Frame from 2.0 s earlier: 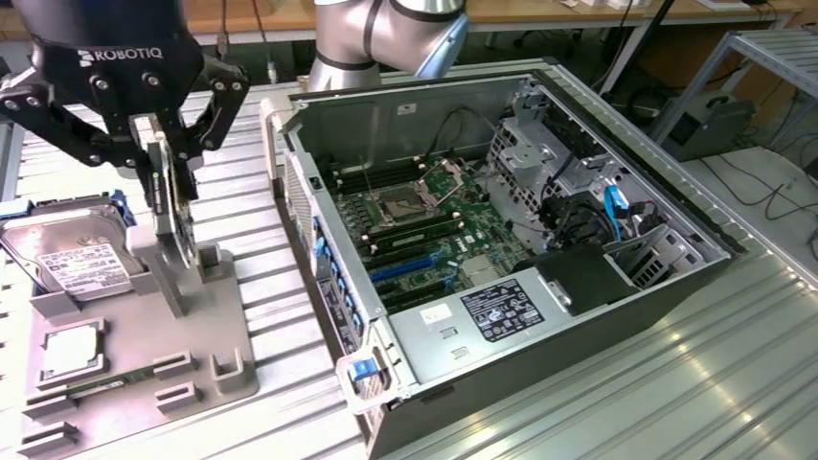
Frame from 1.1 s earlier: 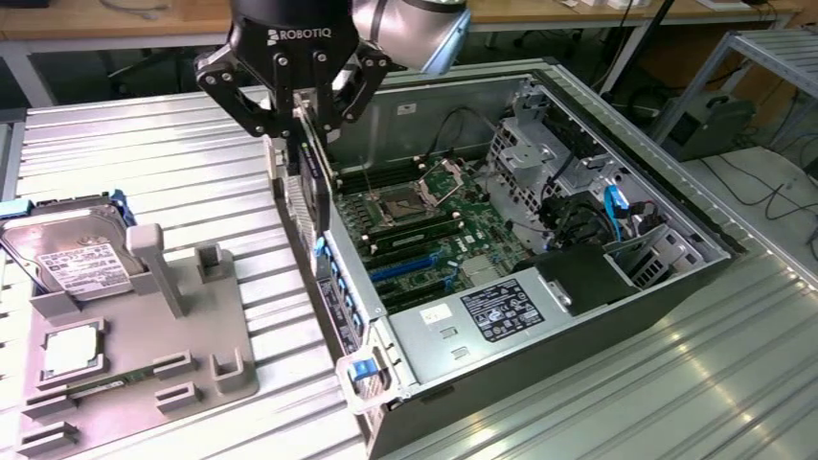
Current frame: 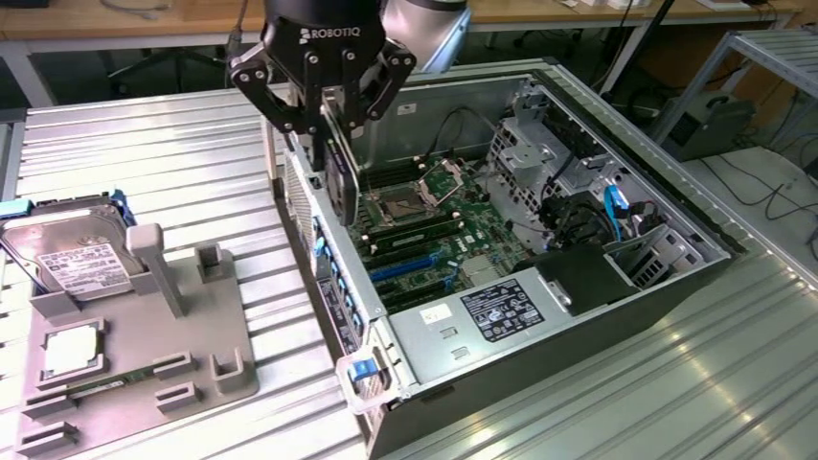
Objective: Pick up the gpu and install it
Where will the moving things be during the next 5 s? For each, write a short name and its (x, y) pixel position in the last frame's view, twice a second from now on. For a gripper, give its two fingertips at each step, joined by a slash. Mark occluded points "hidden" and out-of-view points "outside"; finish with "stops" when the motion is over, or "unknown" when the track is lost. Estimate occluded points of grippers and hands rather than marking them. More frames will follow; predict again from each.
graphics card with black fan: (336, 161) (348, 159) (360, 157) (372, 156) (382, 154) (392, 152) (403, 150) (415, 147) (427, 146) (436, 143) (446, 141)
gripper: (342, 160)/(321, 164) (352, 159)/(331, 162) (362, 157)/(342, 160) (373, 155)/(353, 158) (380, 153)/(361, 157) (391, 152)/(372, 155) (402, 150)/(384, 153) (413, 148)/(395, 151) (425, 146)/(406, 149) (434, 144)/(417, 147) (444, 142)/(427, 145)

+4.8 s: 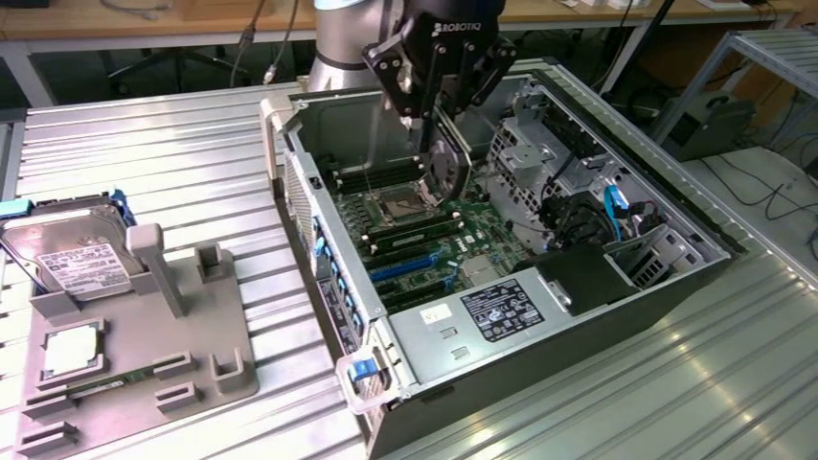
graphics card with black fan: (442, 142) (451, 140) (459, 139) (467, 137) (476, 135) (481, 134) (486, 133) (491, 132) stops
gripper: (439, 143)/(422, 146) (450, 141)/(433, 144) (458, 139)/(441, 143) (468, 138)/(451, 141) (476, 136)/(460, 139) (486, 134)/(470, 137) (495, 133)/(480, 136) stops

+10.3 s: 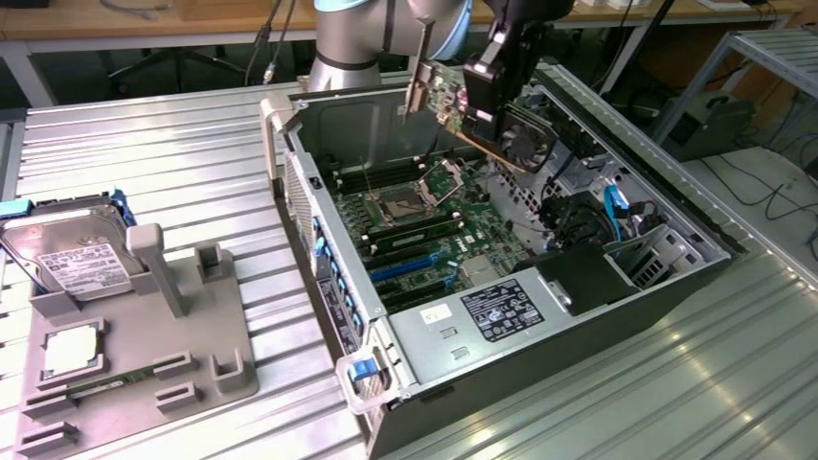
graphics card with black fan: (489, 123) (488, 122) (487, 121) (486, 120) (484, 120) (482, 119) (480, 118) stops

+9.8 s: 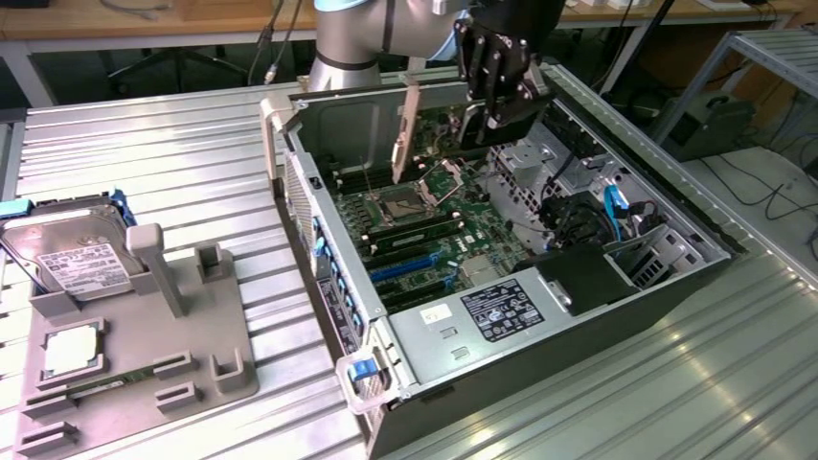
graphics card with black fan: (469, 125) (467, 127) (466, 129) (464, 132) (461, 134) (459, 135) (456, 138) (453, 141) (450, 144) stops
gripper: (476, 126)/(485, 138) (475, 128)/(484, 139) (474, 129)/(483, 140) (472, 131)/(481, 142) (471, 132)/(480, 143) (468, 134)/(477, 145) (465, 137)/(473, 148) (462, 140)/(470, 151) (459, 143)/(468, 154) stops

